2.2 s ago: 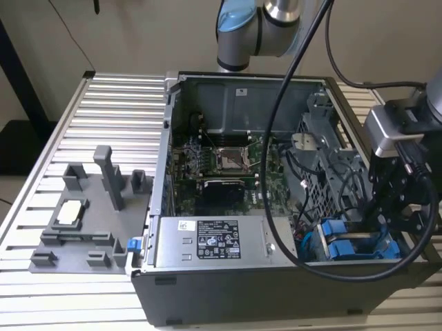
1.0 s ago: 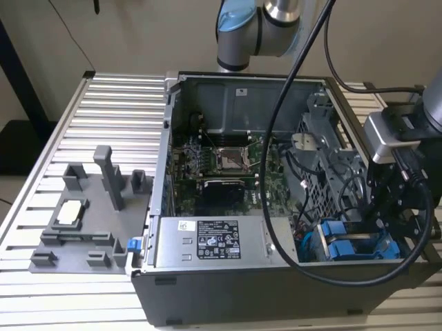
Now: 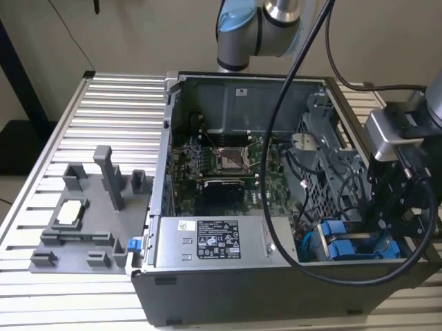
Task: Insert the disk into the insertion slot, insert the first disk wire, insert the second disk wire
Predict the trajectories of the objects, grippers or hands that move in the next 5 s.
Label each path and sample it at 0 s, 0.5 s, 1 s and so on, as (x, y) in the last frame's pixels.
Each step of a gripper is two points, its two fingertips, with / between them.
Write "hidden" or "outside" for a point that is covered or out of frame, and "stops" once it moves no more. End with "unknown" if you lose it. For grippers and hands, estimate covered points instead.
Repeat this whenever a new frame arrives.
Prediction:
gripper: (361, 212)/(364, 221) (366, 205)/(370, 214) (373, 197)/(377, 206) (378, 191)/(382, 200) (378, 191)/(382, 200) (377, 189)/(381, 199) (373, 181)/(376, 190) (369, 174)/(372, 183) (368, 174)/(372, 182) (362, 174)/(366, 182) (350, 173)/(353, 181)

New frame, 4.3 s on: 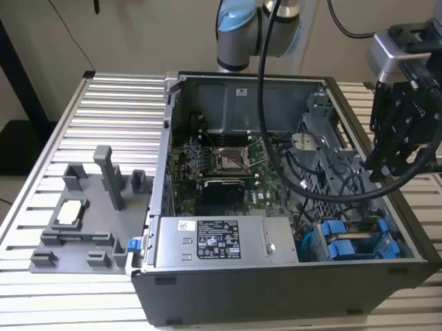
gripper: (366, 174)/(369, 182) (355, 173)/(359, 182) (342, 172)/(345, 180) (329, 171)/(332, 179) (318, 169)/(321, 178) (317, 169)/(320, 178) (313, 168)/(316, 177) (310, 167)/(313, 175) (311, 169)/(313, 177) (311, 169)/(314, 176) (308, 167)/(311, 174)

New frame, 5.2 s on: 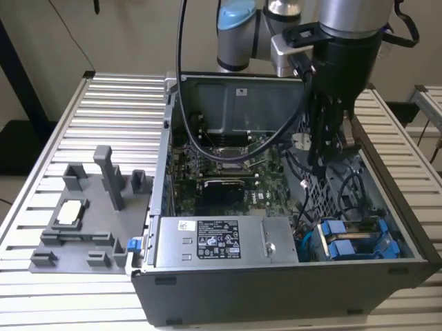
gripper: (308, 168)/(311, 176) (308, 170)/(311, 177) (308, 172)/(311, 179) (308, 174)/(311, 181) (308, 176)/(312, 183) stops

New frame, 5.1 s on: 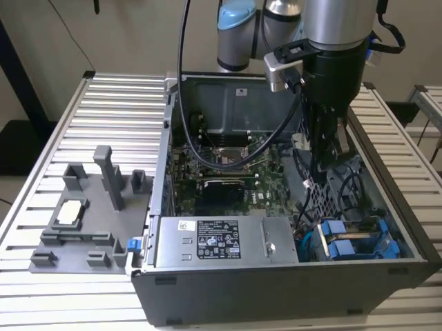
black disk wire with white tag: (307, 177) (308, 179) (311, 181) (315, 184) (319, 186) (323, 189) (328, 191) (331, 193) (332, 194) (332, 193) (329, 190)
gripper: (310, 179)/(311, 181) (311, 181)/(313, 183) (315, 186)/(317, 189) (320, 192)/(321, 195) (325, 198)/(327, 201) (332, 203)/(333, 206) (339, 208)/(341, 211) (347, 213)/(348, 216) (348, 214)/(350, 217) (346, 210)/(348, 213) (343, 203)/(344, 206)

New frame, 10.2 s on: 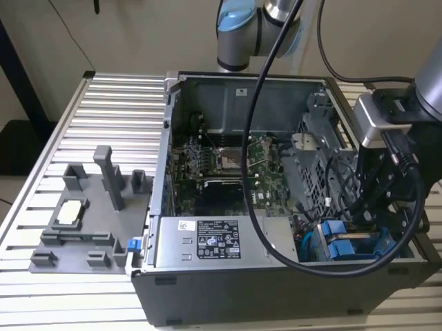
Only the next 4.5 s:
gripper: (348, 210)/(349, 213) (347, 210)/(348, 214) (347, 211)/(348, 214) (346, 212)/(347, 215) (346, 213)/(347, 216) (346, 214)/(347, 217) (346, 211)/(348, 218) (351, 204)/(354, 211) (358, 194)/(361, 202) (363, 187)/(366, 195)

